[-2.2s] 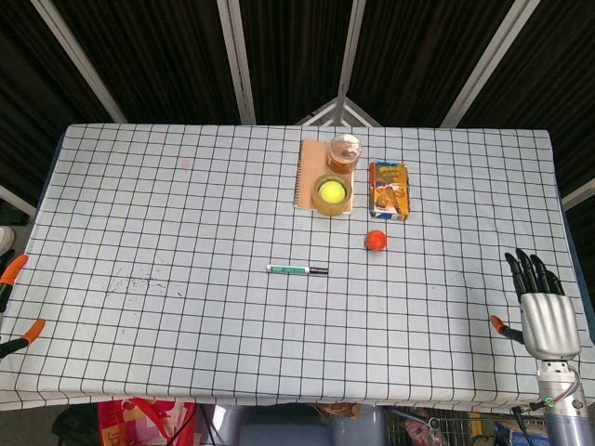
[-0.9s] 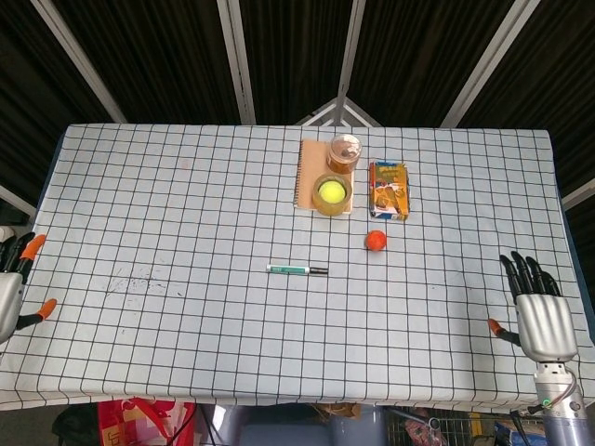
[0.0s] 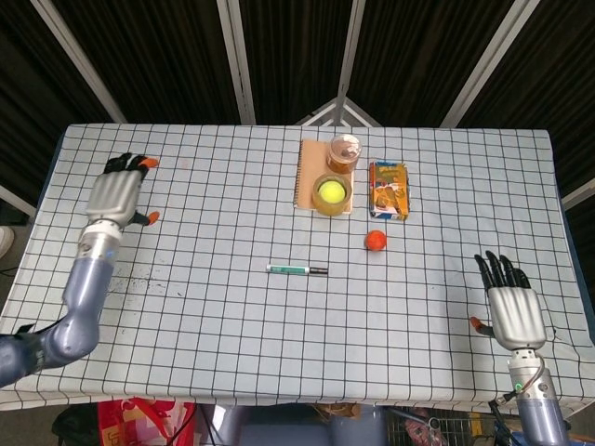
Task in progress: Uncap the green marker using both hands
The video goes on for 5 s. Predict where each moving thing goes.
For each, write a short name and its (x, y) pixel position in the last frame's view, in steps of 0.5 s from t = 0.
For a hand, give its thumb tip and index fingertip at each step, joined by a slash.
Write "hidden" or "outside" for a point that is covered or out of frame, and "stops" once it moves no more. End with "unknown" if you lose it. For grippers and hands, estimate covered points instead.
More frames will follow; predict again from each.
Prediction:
green marker: (297, 270) (297, 270) (297, 270) (297, 270) (297, 270) (297, 270) (297, 270) (296, 271) (294, 271) (295, 266) (299, 252)
black marker cap: (319, 271) (319, 271) (319, 271) (319, 271) (319, 271) (319, 271) (319, 271) (318, 272) (316, 273) (318, 268) (324, 254)
left robot hand: (157, 214)/(157, 163) (244, 222)/(256, 176) (277, 258)/(287, 220) (279, 273)/(286, 243) (286, 275)/(292, 252) (287, 277)/(292, 258) (289, 278)/(292, 261) (291, 277)/(294, 264) (289, 275)/(293, 266) (291, 271)/(294, 261) (297, 258)/(299, 247)
right robot hand: (471, 319)/(476, 256) (470, 317)/(473, 256) (469, 316)/(471, 256) (465, 318)/(469, 259) (468, 320)/(472, 261) (470, 322)/(473, 263) (470, 323)/(473, 265) (470, 324)/(474, 266) (470, 324)/(476, 268) (466, 321)/(470, 265) (443, 304)/(446, 254)

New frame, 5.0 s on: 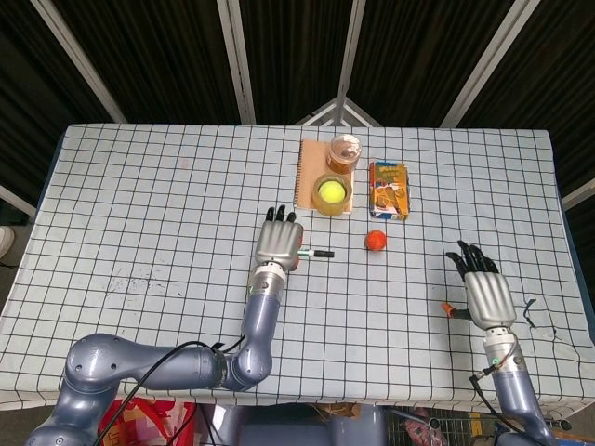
green marker: (299, 252) (309, 250) (328, 254) (333, 253) (332, 253) (332, 255) (333, 255) (332, 254) (319, 253) (302, 257) (284, 267)
black marker cap: (324, 254) (334, 253) (353, 256) (358, 256) (358, 256) (357, 257) (358, 257) (361, 257) (370, 260) (370, 266) (362, 271)
left robot hand: (297, 258)/(299, 247) (305, 256)/(308, 245) (324, 260)/(327, 249) (330, 260)/(332, 248) (328, 260)/(331, 248) (328, 261)/(331, 250) (329, 261)/(332, 250) (328, 261)/(331, 249) (319, 259)/(322, 248) (303, 264)/(306, 253) (285, 272)/(288, 262)
right robot hand: (443, 304)/(446, 254) (390, 272)/(390, 225) (361, 274)/(360, 233) (356, 268)/(356, 240) (359, 265)/(362, 247) (361, 263)/(364, 250) (359, 262)/(362, 252) (360, 262)/(363, 253) (369, 265)/(373, 256) (369, 270)/(373, 261) (361, 276)/(364, 268)

